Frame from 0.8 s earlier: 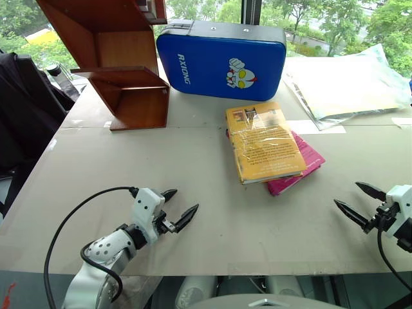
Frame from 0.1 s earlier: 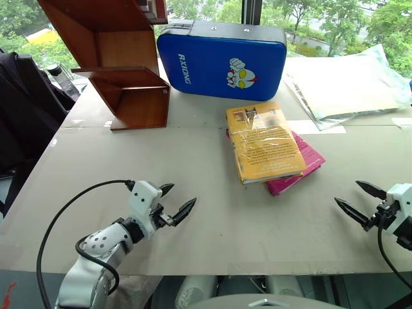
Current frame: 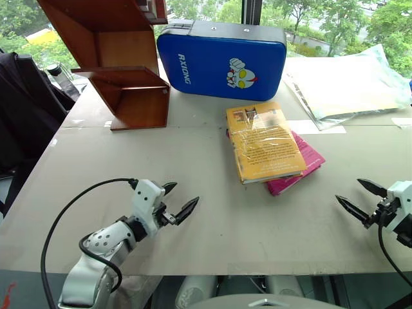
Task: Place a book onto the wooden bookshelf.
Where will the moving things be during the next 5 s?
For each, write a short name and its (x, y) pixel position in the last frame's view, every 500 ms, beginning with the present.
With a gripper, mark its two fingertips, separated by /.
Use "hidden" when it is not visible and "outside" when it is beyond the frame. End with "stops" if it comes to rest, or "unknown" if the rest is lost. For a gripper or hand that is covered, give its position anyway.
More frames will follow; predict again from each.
yellow book: (264, 142) (264, 142) (264, 142) (265, 142) (256, 132) (205, 99) (154, 66) (123, 53) (112, 52) (112, 54) (111, 56)
left gripper: (177, 183)/(199, 196) (208, 176)/(218, 176) (233, 170)/(238, 162) (248, 168)/(255, 158) (247, 159)/(251, 150) (190, 118)/(190, 106) (133, 78)/(129, 62) (106, 63)/(100, 46) (108, 55)/(109, 48) (132, 38)/(149, 55) (166, 36)/(198, 65)
right gripper: (335, 195)/(357, 179) (336, 191)/(354, 171) (346, 200)/(364, 173) (360, 213)/(382, 182) (357, 203)/(379, 172) (332, 166)/(350, 136) (306, 128)/(320, 101) (293, 111)/(309, 85) (292, 109)/(311, 86) (294, 111)/(313, 88) (299, 111)/(319, 88)

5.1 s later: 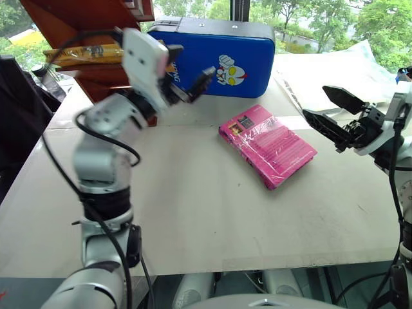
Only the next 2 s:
yellow book: (110, 57) (124, 54) (118, 54) (110, 53) (112, 54)
left gripper: (183, 48)/(214, 69) (175, 68)/(205, 77) (167, 58)/(195, 63) (160, 58)/(186, 62) (170, 70)/(198, 77)

